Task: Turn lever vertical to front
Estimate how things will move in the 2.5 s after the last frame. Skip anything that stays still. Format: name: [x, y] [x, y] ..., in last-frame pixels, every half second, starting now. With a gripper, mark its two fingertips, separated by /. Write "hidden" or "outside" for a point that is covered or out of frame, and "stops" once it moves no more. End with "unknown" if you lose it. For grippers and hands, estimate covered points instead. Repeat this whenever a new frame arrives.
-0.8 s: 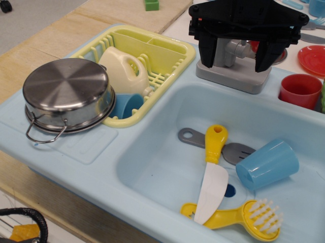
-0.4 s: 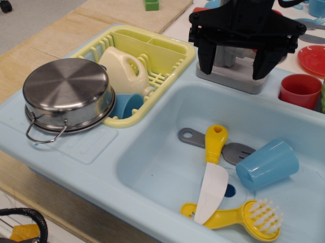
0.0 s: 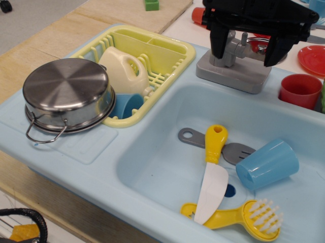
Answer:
black robot gripper: [218, 58]/[268, 66] [227, 52]/[262, 58] [236, 47]/[255, 51] [225, 66]/[241, 69] [214, 85]/[226, 87] [205, 101]/[215, 102]

